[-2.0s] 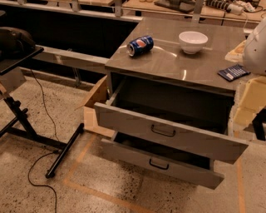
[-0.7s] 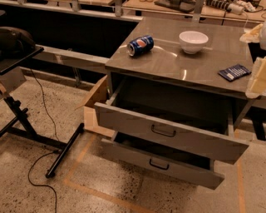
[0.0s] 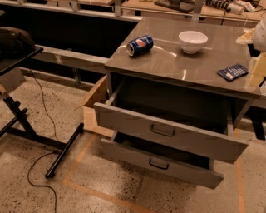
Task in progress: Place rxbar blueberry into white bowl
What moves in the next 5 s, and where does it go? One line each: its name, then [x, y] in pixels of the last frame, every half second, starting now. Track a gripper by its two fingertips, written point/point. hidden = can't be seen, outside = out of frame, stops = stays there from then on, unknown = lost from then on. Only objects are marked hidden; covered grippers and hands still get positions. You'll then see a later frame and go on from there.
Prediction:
robot gripper with yellow fingers: [238, 41]/[249, 88] [247, 42]/[255, 88] [256, 42]/[262, 89] [261, 42]/[264, 88] [259, 42]/[264, 86] [263, 47]/[262, 82] [264, 52]/[258, 79] [264, 52]/[255, 75] [264, 53]/[250, 73] [264, 56]/[241, 77] [259, 61]/[229, 83]

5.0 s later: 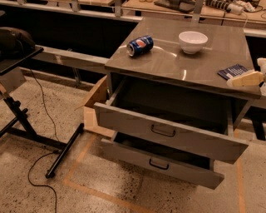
dark blue rxbar blueberry: [234, 73] [234, 73] [234, 73] [234, 73] [234, 72] [231, 71] [232, 68] [231, 55] [228, 46] [223, 36] [214, 26]
robot gripper with yellow fingers: [259, 61]/[229, 83] [258, 61]/[228, 82] [257, 62]/[228, 82] [253, 63]/[225, 81] [247, 64]/[223, 79] [238, 66]/[225, 75] [231, 65]/[228, 69] [233, 46]/[232, 48] [231, 35]/[230, 37] [226, 24]/[225, 26] [217, 13]/[216, 15]

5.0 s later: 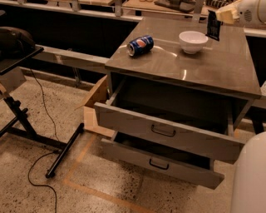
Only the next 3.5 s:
dark blue rxbar blueberry: [214, 26] [200, 25] [196, 25] [196, 26] [194, 30] [193, 33] [190, 41] [190, 41]
robot gripper with yellow fingers: [217, 13]/[216, 15] [206, 10]/[205, 12] [201, 10]/[199, 12] [199, 12]/[198, 14] [197, 16]/[196, 18] [199, 16]/[194, 23] [204, 12]/[189, 32] [217, 11]/[201, 32]

